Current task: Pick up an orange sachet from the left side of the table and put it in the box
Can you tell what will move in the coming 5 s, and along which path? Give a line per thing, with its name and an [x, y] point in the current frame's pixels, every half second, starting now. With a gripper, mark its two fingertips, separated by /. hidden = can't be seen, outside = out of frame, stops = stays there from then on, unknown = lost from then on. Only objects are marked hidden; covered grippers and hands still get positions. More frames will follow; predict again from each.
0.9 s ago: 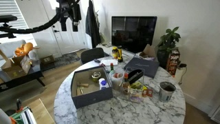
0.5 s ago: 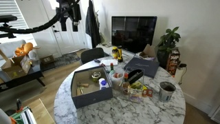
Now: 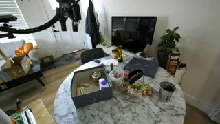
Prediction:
gripper: [76, 32]/[66, 32] [77, 32]/[67, 32] [88, 34]/[79, 36] [96, 37]/[87, 38] [95, 37]/[86, 38] [98, 45]/[90, 46] [103, 59]/[95, 60] [103, 59]/[96, 58] [108, 65]/[102, 63] [105, 68]/[103, 67] [104, 68]/[101, 66]

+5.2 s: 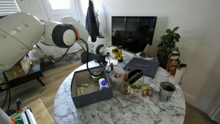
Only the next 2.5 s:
gripper: [104, 68]/[101, 67] [104, 69]/[102, 69] [103, 69]/[103, 69] [103, 56]/[103, 56] [100, 52]/[100, 52] [91, 59]/[91, 59]

